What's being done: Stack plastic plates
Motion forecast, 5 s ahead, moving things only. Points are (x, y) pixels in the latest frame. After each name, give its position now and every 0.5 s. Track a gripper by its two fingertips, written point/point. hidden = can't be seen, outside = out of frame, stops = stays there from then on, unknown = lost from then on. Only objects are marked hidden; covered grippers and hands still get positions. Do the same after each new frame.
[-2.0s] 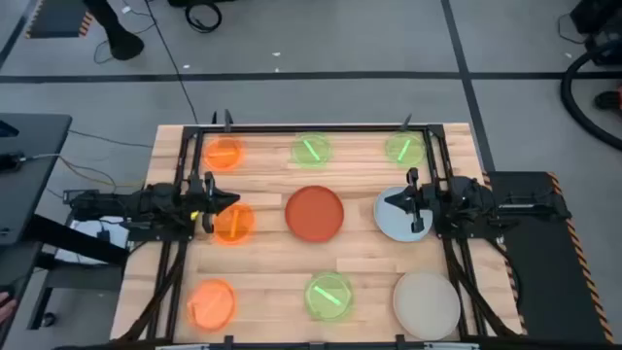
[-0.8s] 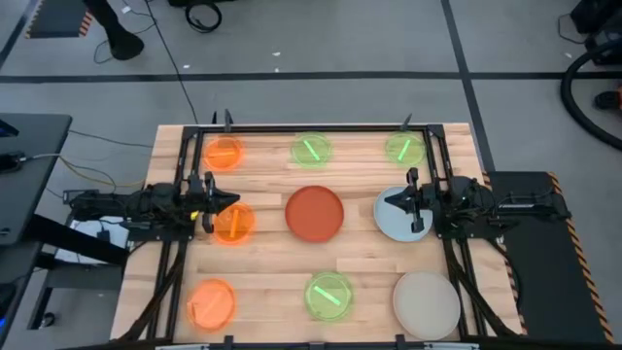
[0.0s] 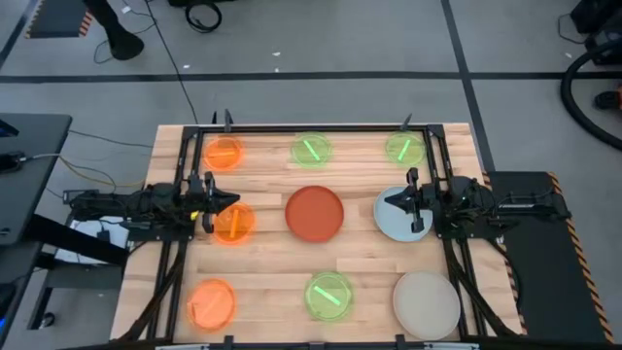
robot's right gripper: (384, 199)/(384, 198) (384, 199)/(384, 198) (384, 199)/(384, 198) (396, 178)/(396, 177) (373, 173)/(374, 172) (355, 176)/(359, 170) (383, 175)/(389, 169) (397, 170)/(402, 164) (396, 166)/(400, 160) stops

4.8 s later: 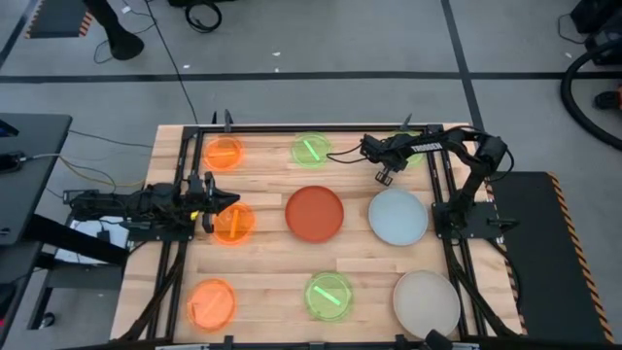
translucent green plate: (404, 150) (400, 156) (369, 152) (329, 165) (304, 185) (307, 165) (309, 159) (308, 152) stops
robot's right gripper: (396, 160)/(396, 160) (394, 168)/(395, 168) (371, 167)/(371, 167) (338, 182)/(338, 182) (321, 197)/(321, 197) (320, 175)/(320, 175) (323, 169)/(323, 169) (322, 162)/(322, 162) (322, 159)/(321, 157) (322, 162)/(320, 157) (321, 164)/(319, 155)

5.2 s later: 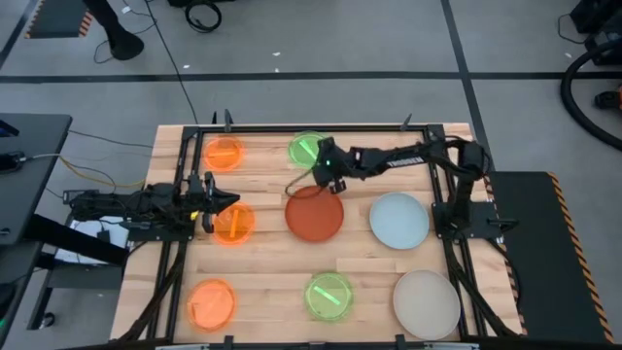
translucent green plate: (328, 297) (328, 297) (328, 297) (328, 297) (328, 297) (328, 297) (328, 297) (326, 295) (322, 291) (313, 284) (300, 194)
robot's right gripper: (320, 170)/(317, 160) (317, 240)/(312, 229) (345, 324)/(337, 313) (387, 339)/(373, 323) (375, 335)/(364, 319) (353, 327)/(344, 315) (351, 310)/(345, 305) (343, 304)/(338, 300) (339, 302)/(338, 302) (330, 295)/(330, 295) (309, 210)/(309, 210)

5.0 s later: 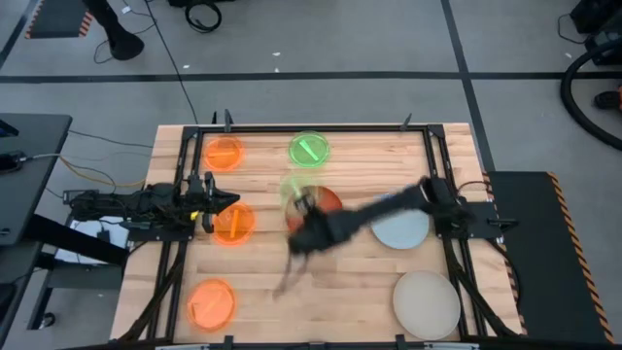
translucent green plate: (300, 194) (307, 158) (308, 146) stops
light blue plate: (398, 221) (398, 221) (398, 221) (398, 221) (398, 221) (398, 221) (398, 221) (398, 221) (398, 221) (395, 214) (363, 195)
robot's right gripper: (309, 210)/(309, 210) (320, 156)/(320, 156) (312, 162)/(312, 162) (313, 163)/(313, 163) (312, 162)/(312, 162) (313, 160)/(312, 155) (323, 174)/(322, 167) (362, 219)/(367, 213) (369, 236)/(375, 231) (377, 233)/(378, 232) (351, 215)/(351, 214)

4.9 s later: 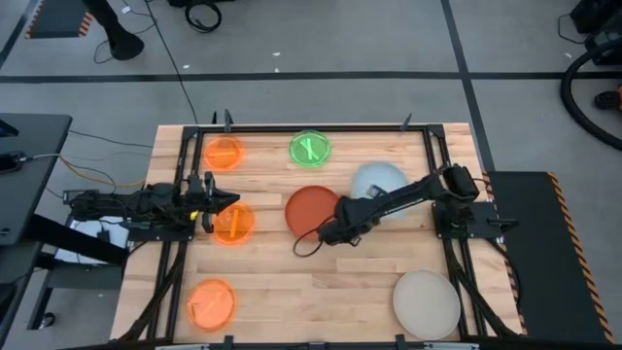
light blue plate: (380, 191) (312, 210) (313, 212) (314, 208) (317, 213) stops
grey plate: (427, 305) (427, 305) (427, 305) (427, 305) (427, 305) (427, 305) (427, 305) (427, 305) (427, 305) (419, 297) (407, 283)
robot's right gripper: (366, 213)/(367, 213) (326, 232)/(326, 232) (325, 233)/(325, 232) (327, 232)/(327, 230) (326, 243)/(323, 234) (329, 242)/(327, 231) (331, 240)/(329, 229) (358, 301)/(367, 295) (393, 315)/(403, 313) (394, 312)/(402, 311) (392, 302)/(392, 302)

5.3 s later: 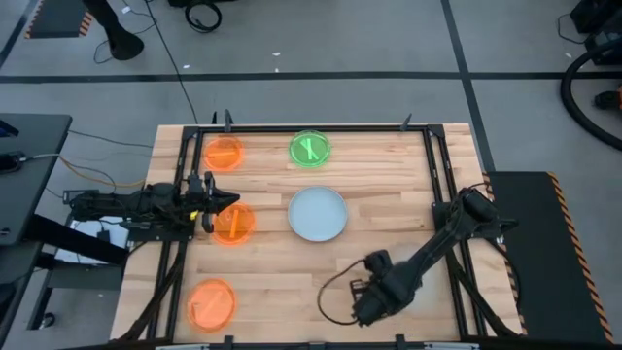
grey plate: (399, 274) (342, 216) (313, 209) (317, 209) stops
robot's right gripper: (381, 283)/(381, 283) (325, 245)/(325, 245) (327, 235)/(326, 235) (333, 231)/(333, 231) (335, 232)/(334, 232) (335, 234)/(334, 232) (336, 232)/(332, 227) (335, 238)/(331, 233) (326, 242)/(323, 236) (301, 253)/(300, 246) (325, 257)/(325, 250)

